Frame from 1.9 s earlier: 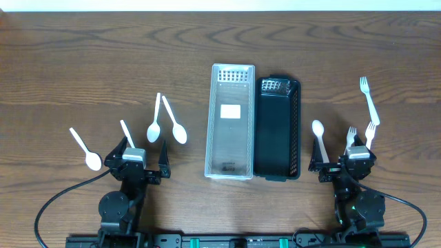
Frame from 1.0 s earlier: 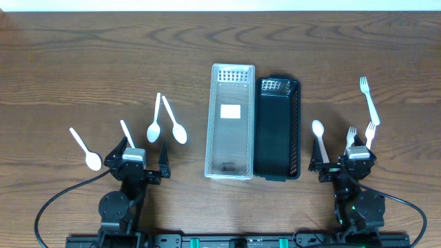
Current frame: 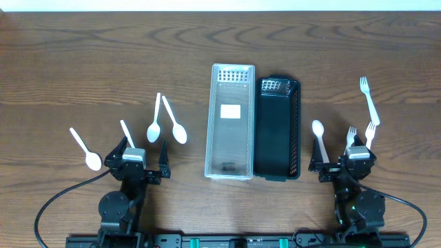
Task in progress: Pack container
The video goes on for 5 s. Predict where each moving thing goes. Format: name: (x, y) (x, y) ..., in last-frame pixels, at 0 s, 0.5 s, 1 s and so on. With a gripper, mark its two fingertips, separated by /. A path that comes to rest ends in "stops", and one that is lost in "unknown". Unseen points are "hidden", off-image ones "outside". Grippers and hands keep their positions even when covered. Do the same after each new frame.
robot's left gripper: (127, 138)/(163, 142) (127, 138)/(163, 142) (127, 138)/(163, 142) (127, 139)/(163, 141) (126, 154)/(161, 151) (130, 158)/(164, 152) stops
robot's right gripper: (316, 139)/(354, 137) (316, 139)/(354, 137) (312, 142)/(349, 139) (317, 135)/(355, 138) (319, 129)/(322, 129) (298, 119)/(305, 119) (305, 118)/(321, 121) (337, 120)/(366, 129) (321, 124)/(350, 131) (307, 135)/(336, 138) (309, 132)/(333, 133)

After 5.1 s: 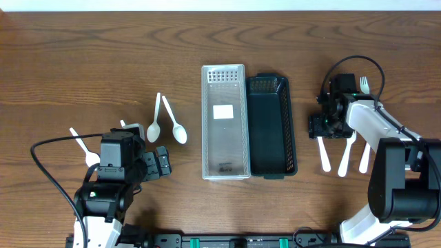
white wide-handled spoon: (321, 144) (322, 144) (322, 144) (322, 144) (322, 140) (312, 127) (276, 133) (273, 140) stops
robot's right gripper: (311, 133)/(331, 133) (314, 129)/(327, 128) (314, 128)/(327, 128) (316, 126)/(325, 126) (316, 128)/(325, 128) (308, 90)/(318, 90) (267, 112)/(277, 112) (271, 91)/(298, 91) (352, 111)/(386, 129) (334, 126)/(365, 139) (330, 129)/(359, 141)

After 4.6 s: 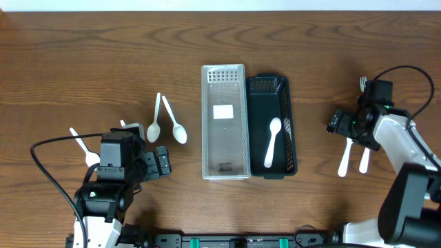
white plastic fork: (347, 152) (345, 152) (344, 152) (340, 149) (305, 137) (276, 128) (271, 137) stops
robot's right gripper: (332, 127)/(363, 140) (331, 129)/(357, 139) (339, 132)/(350, 136) (342, 134)/(346, 135) (321, 90)/(326, 91) (269, 110)/(273, 110) (267, 108)/(285, 109) (372, 102)/(404, 120) (356, 133)/(384, 150) (352, 134)/(380, 149) (352, 137)/(378, 150)

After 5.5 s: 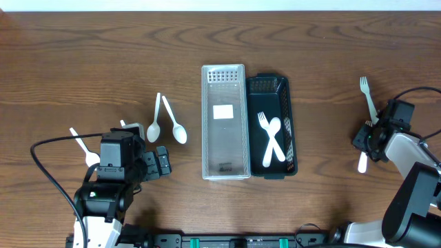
white plastic fork: (365, 147) (359, 145) (311, 114) (277, 114) (266, 125) stops
robot's right gripper: (362, 142)/(368, 146) (354, 140)/(356, 141) (305, 89)/(307, 90) (274, 112)/(277, 111) (266, 109)/(286, 105) (368, 46)/(399, 50) (367, 87)/(394, 89) (362, 98)/(387, 100) (362, 100)/(387, 101) (361, 102)/(382, 103) (369, 99)/(375, 100)

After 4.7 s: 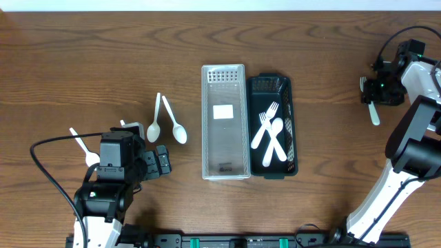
pale mint plastic fork: (369, 101) (372, 101) (369, 100) (335, 109) (302, 118) (269, 127) stops
robot's left gripper: (132, 157)/(166, 152) (132, 157)/(166, 152) (132, 157)/(166, 152) (132, 157)/(166, 152) (132, 157)/(166, 152) (132, 157)/(166, 152) (124, 149)/(160, 142) (128, 110)/(163, 109) (130, 120)/(160, 119) (133, 121)/(163, 121) (141, 121)/(158, 121)
robot's right gripper: (364, 101)/(380, 102) (371, 99)/(373, 99) (367, 97)/(369, 97) (316, 55)/(318, 55) (281, 111)/(284, 111) (267, 116)/(279, 116) (275, 68)/(302, 64) (328, 72)/(357, 73) (325, 76)/(354, 77) stops

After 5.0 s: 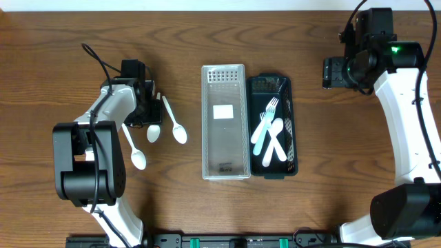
white thin-handled spoon: (155, 121) (150, 121) (150, 121) (192, 121) (225, 123) (223, 130) stops
robot's left gripper: (141, 121)/(158, 121) (147, 121)/(152, 121) (149, 118)/(150, 118) (198, 90)/(199, 90) (223, 120)/(228, 120) (208, 106)/(228, 107) (139, 102)/(168, 91) (156, 121)/(181, 112) (159, 124)/(183, 116) (169, 124)/(174, 122) (172, 125)/(173, 124)

